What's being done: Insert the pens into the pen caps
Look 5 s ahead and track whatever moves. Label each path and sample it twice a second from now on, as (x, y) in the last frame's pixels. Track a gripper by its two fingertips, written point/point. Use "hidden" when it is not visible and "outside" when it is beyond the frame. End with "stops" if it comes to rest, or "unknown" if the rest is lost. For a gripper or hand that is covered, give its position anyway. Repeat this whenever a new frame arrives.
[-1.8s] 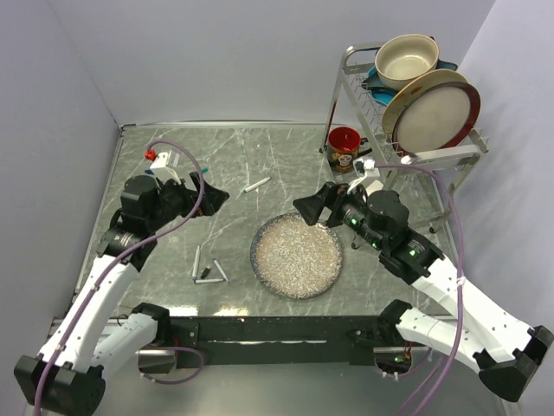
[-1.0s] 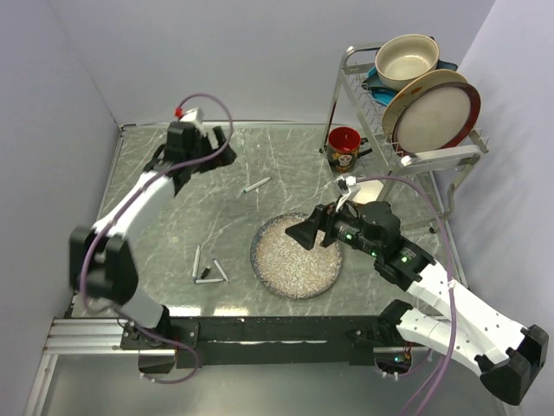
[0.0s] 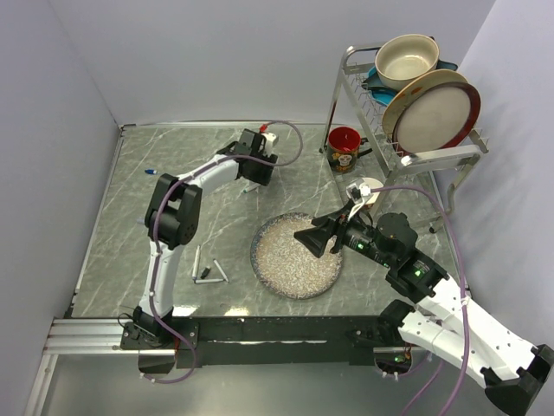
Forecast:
white pen with teal end: (256, 185) (253, 183) (249, 202) (251, 218) (256, 224) (257, 228) (260, 230) (270, 233) (279, 239) (286, 238) (289, 237)
robot's left gripper: (254, 176)/(268, 181) (254, 181)/(257, 182) (243, 205)/(243, 205) (253, 211)/(253, 211) (255, 219)/(255, 219) (260, 226)/(260, 226) (260, 226)/(260, 226) (238, 212)/(250, 202) (190, 181)/(206, 156) (186, 163)/(194, 140) (202, 171)/(205, 155)
robot's right gripper: (295, 233)/(312, 220) (296, 232)/(312, 221) (291, 234)/(306, 226) (267, 245)/(279, 241) (254, 243)/(262, 240) (249, 241)/(254, 239) (250, 241)/(251, 240) (259, 243)/(261, 242) (270, 249)/(272, 247) (278, 249)/(280, 247) (279, 246)/(281, 244)

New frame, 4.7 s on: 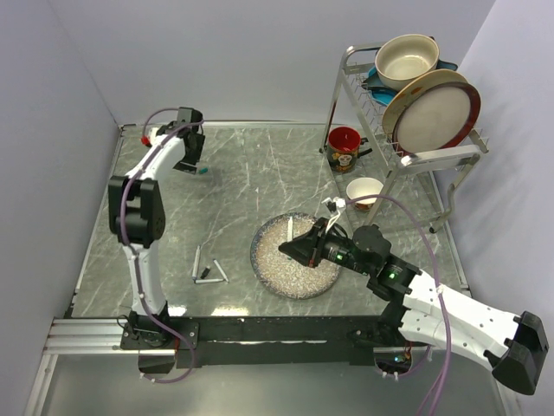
white pen with teal end: (289, 237) (289, 237) (291, 235) (292, 235) (295, 233) (293, 241) (291, 248) (288, 258) (273, 270) (265, 269) (262, 268)
teal pen cap: (203, 171) (203, 171) hidden hidden hidden hidden hidden (257, 219) (255, 224) (254, 230) (254, 234)
robot's left gripper: (193, 169)/(199, 148) (203, 177)/(204, 162) (203, 180)/(203, 168) (204, 176)/(203, 171) (201, 192)/(201, 189) (197, 221)/(198, 219) (210, 223)/(210, 223) (259, 222)/(259, 222) (257, 228)/(257, 228) (257, 234)/(257, 234) (255, 237)/(255, 237)
robot's right gripper: (280, 246)/(282, 244) (279, 245)/(281, 243) (282, 243)/(284, 241) (282, 243)/(285, 241) (284, 242)/(287, 240) (289, 246)/(292, 244) (287, 250)/(289, 249) (278, 270)/(279, 268) (263, 284)/(264, 281) (255, 280)/(256, 278) (252, 279)/(253, 276)

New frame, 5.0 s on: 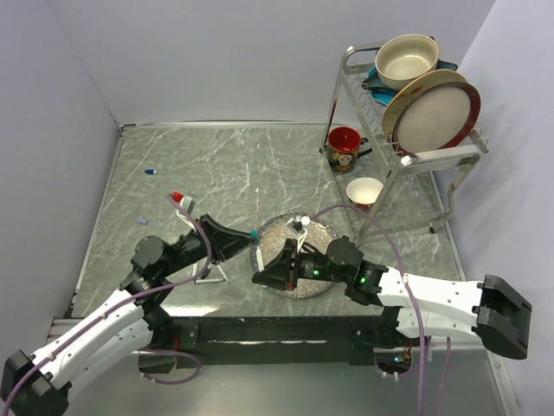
white pen with teal end: (261, 268) (261, 269) (259, 264) (258, 262) (258, 266) (257, 269) (256, 271) (250, 273) (252, 276) stops
teal pen cap: (254, 234) (254, 237) (254, 238) (253, 239) (253, 243) (252, 247) (251, 251) (243, 252) (245, 257) stops
robot's left gripper: (256, 237)/(256, 237) (256, 241)/(256, 241) (255, 245)/(255, 247) (255, 237)/(256, 252) (262, 233)/(264, 246) (265, 232)/(265, 243) (263, 239)/(263, 240) (255, 239)/(255, 239) (259, 242)/(259, 242) stops
robot's right gripper: (252, 279)/(253, 276) (252, 279)/(253, 276) (250, 277)/(251, 274) (249, 275)/(250, 272) (249, 282)/(250, 279) (249, 284)/(250, 280) (248, 283)/(249, 280) (242, 283)/(243, 280) (246, 286)/(246, 282) stops

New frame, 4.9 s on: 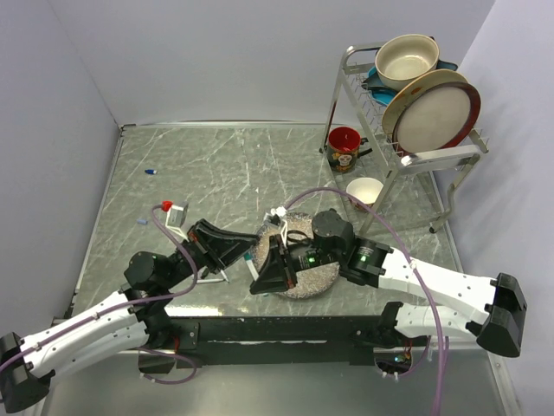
white pen with teal end: (255, 275) (260, 261) (249, 231) (233, 207) stops
teal pen cap: (247, 256) (253, 240) (245, 212) (230, 189) (226, 188) (226, 192) stops
robot's left gripper: (261, 244)/(261, 244) (266, 222)/(266, 222) (254, 194)/(255, 194) (231, 180)/(231, 180) (228, 183)/(229, 183) (226, 189)/(229, 189) (222, 188)/(227, 188) (201, 180)/(217, 172) (165, 217)/(176, 205) (129, 204)/(134, 189) (138, 220)/(143, 208)
robot's right gripper: (249, 286)/(250, 283) (251, 262)/(252, 253) (289, 283)/(290, 257) (301, 279)/(305, 252) (306, 278)/(311, 253) (303, 277)/(308, 253) (303, 277)/(308, 252) (302, 275)/(308, 251) (299, 276)/(305, 253) stops

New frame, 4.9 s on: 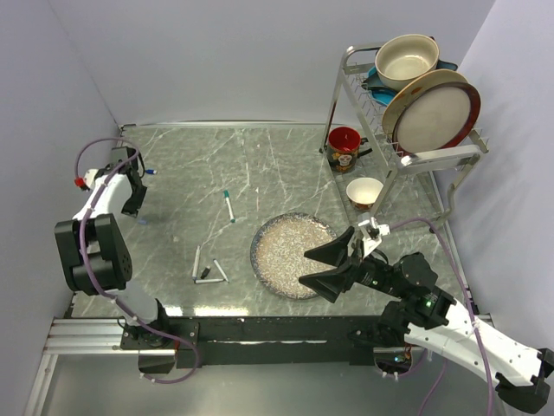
white pen with pale tip: (197, 263) (197, 263) (197, 263) (197, 260) (196, 254) (207, 234) (224, 239) (229, 231) (234, 236) (261, 242) (287, 249)
robot's left gripper: (133, 214)/(137, 202) (184, 233)/(195, 225) (192, 256)/(203, 251) (194, 254)/(197, 253) (190, 245)/(190, 245) (205, 224)/(205, 224) (225, 232)/(225, 232) (230, 228)/(230, 228) (231, 229)/(233, 228) (216, 218)/(229, 210) (142, 211)/(152, 190)
robot's right gripper: (298, 277)/(304, 253) (296, 278)/(301, 254) (299, 278)/(303, 254) (304, 278)/(307, 253) (294, 277)/(299, 255) (261, 270)/(272, 256) (224, 255)/(235, 245) (219, 255)/(228, 248) (221, 252)/(222, 251) (237, 256)/(238, 254) (271, 261)/(272, 259)

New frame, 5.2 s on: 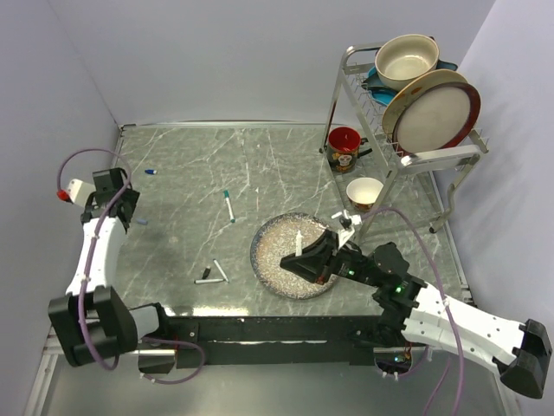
white pen with pale tip: (299, 250) (305, 253) (313, 254) (314, 256) (316, 258) (321, 260) (325, 261) (324, 261) (321, 260) (308, 258) (299, 257)
robot's left gripper: (120, 220)/(128, 200) (121, 208)/(132, 193) (140, 208)/(140, 208) (136, 214)/(136, 214) (138, 227)/(138, 227) (141, 234)/(144, 231) (138, 225)/(150, 216) (143, 229)/(154, 223) (148, 225)/(150, 225) (163, 220)/(164, 220) (219, 202)/(220, 202)
robot's right gripper: (281, 262)/(281, 259) (286, 267)/(286, 263) (293, 266)/(293, 262) (295, 266)/(295, 262) (297, 268)/(297, 264) (302, 271)/(302, 267) (303, 271)/(303, 268) (303, 272)/(303, 268) (301, 271)/(301, 267) (293, 270)/(294, 267) (268, 272)/(269, 270)

